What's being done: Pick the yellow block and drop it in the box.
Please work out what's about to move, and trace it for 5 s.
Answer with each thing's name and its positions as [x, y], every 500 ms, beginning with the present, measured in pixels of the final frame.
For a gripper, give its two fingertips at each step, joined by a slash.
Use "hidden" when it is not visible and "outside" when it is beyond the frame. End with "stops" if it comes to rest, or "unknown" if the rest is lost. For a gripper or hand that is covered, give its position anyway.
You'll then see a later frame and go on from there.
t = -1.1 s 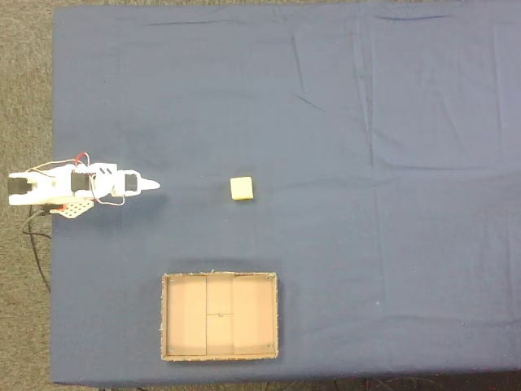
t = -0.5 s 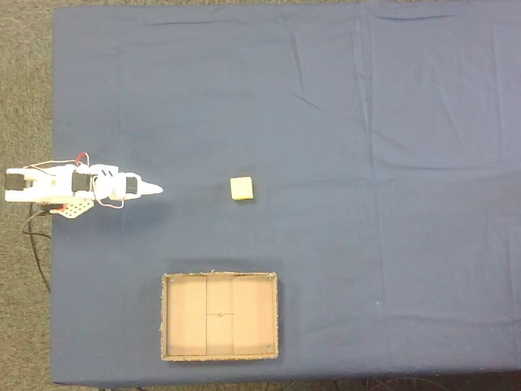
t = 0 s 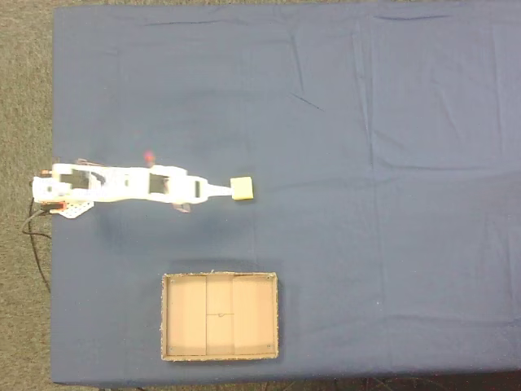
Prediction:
yellow block: [242, 188] [242, 188] [242, 188] [240, 187] [202, 234] [203, 327] [220, 335] stops
gripper: [204, 196]/[233, 191] [226, 187]/[254, 179] [228, 198]/[251, 194] [232, 191]/[247, 187] [199, 240]/[211, 240] [196, 327]/[209, 332] [209, 288]/[220, 290] [163, 189]/[163, 189] [151, 191]/[151, 191] [158, 187]/[158, 187] [157, 193]/[157, 193]

